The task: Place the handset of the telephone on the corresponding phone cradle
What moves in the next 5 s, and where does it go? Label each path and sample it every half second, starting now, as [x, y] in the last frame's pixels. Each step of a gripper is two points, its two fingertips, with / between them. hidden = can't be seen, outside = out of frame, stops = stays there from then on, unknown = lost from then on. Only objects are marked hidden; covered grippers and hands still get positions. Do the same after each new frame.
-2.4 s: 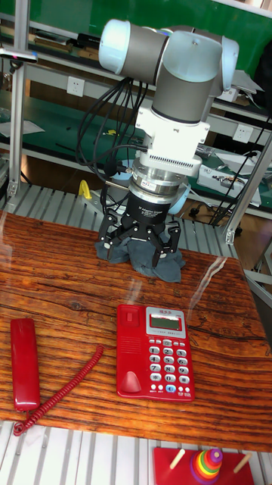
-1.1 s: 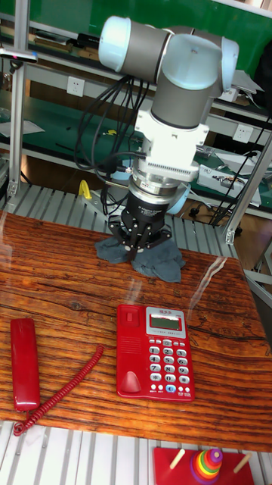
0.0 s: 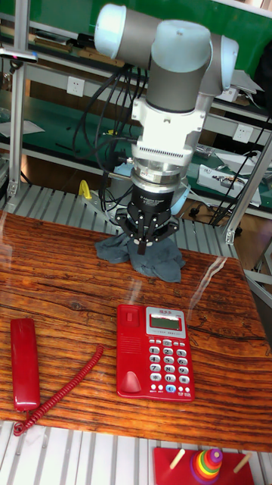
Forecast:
black two-finger gripper: [139, 254]/[143, 255] [132, 254]/[136, 255] [125, 254]/[129, 255] [119, 254]/[122, 254] [118, 254]/[121, 255] [116, 254]/[120, 255] [116, 253]/[120, 254] [117, 252]/[121, 252] [118, 251]/[122, 251] [116, 250]/[120, 251] [105, 254]/[109, 254]

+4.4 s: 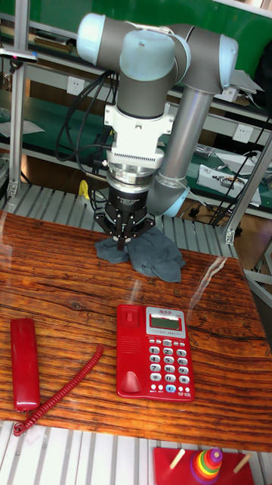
black two-finger gripper: [119, 250]/[122, 250] [107, 253]/[111, 254] [96, 257]/[100, 257] [85, 260]/[88, 261] [81, 263]/[84, 264] [75, 268]/[79, 268] [71, 271]/[74, 272] [75, 274]/[78, 274] [75, 278]/[79, 278] [60, 287]/[68, 288] [45, 296]/[57, 298]

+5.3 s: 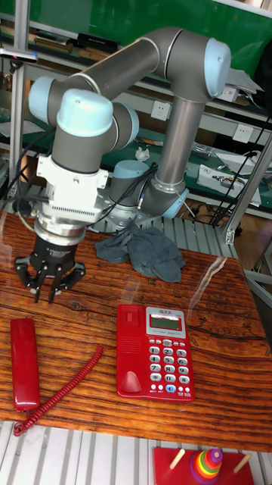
black two-finger gripper: [36, 302]/[51, 303] [31, 311]/[50, 310] [24, 322]/[48, 319] [19, 332]/[43, 329] [18, 338]/[48, 333] [21, 338]/[50, 333] [22, 336]/[51, 332] [22, 333]/[51, 330] [19, 335]/[48, 332] [15, 337]/[45, 334] [12, 340]/[43, 337]

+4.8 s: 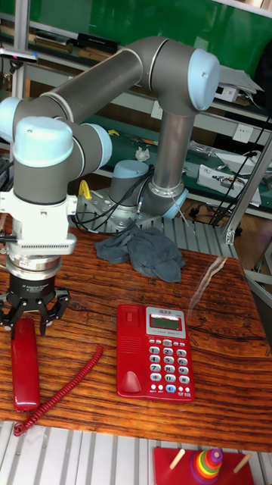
red telephone handset: [25, 364] [25, 364] [25, 364] [25, 364] [25, 364] [25, 365] [26, 364] [31, 357] [36, 351] [45, 347] [54, 345]
black two-finger gripper: [13, 339]/[42, 335] [11, 342]/[43, 339] [9, 346]/[43, 343] [6, 350]/[41, 347] [7, 354]/[40, 350] [8, 357]/[39, 354] [10, 358]/[40, 356] [16, 350]/[46, 350] [22, 343]/[52, 344] [31, 338]/[61, 341] [40, 337]/[70, 340]

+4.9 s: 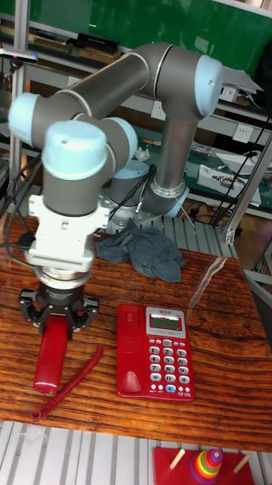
red telephone handset: [54, 345] [52, 346] [55, 348] [64, 350] [73, 352] [85, 354] [98, 356] [112, 358] [118, 357] [122, 355] [125, 356]
black two-finger gripper: [40, 336]/[70, 340] [39, 338]/[69, 342] [41, 339]/[71, 343] [50, 341]/[80, 345] [59, 343]/[89, 346] [71, 345]/[100, 349] [85, 347]/[114, 351] [98, 349]/[128, 354] [104, 348]/[133, 352] [108, 347]/[136, 349] [111, 348]/[139, 350]

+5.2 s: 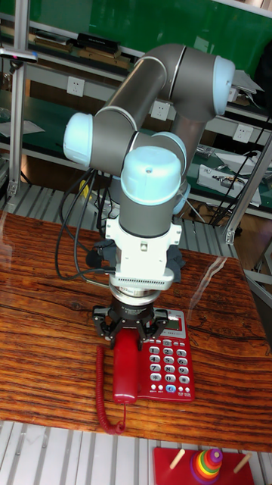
red telephone handset: [126, 356] [129, 352] [130, 351] [131, 350] [131, 346] stops
black two-finger gripper: [112, 349]/[140, 350] [115, 345]/[143, 346] [116, 343]/[144, 345] [117, 342]/[144, 343] [118, 338]/[145, 340] [118, 338]/[145, 339] [118, 338]/[145, 339] [118, 337]/[145, 338] [117, 336]/[145, 337] [115, 335]/[138, 336] [106, 334]/[110, 335]

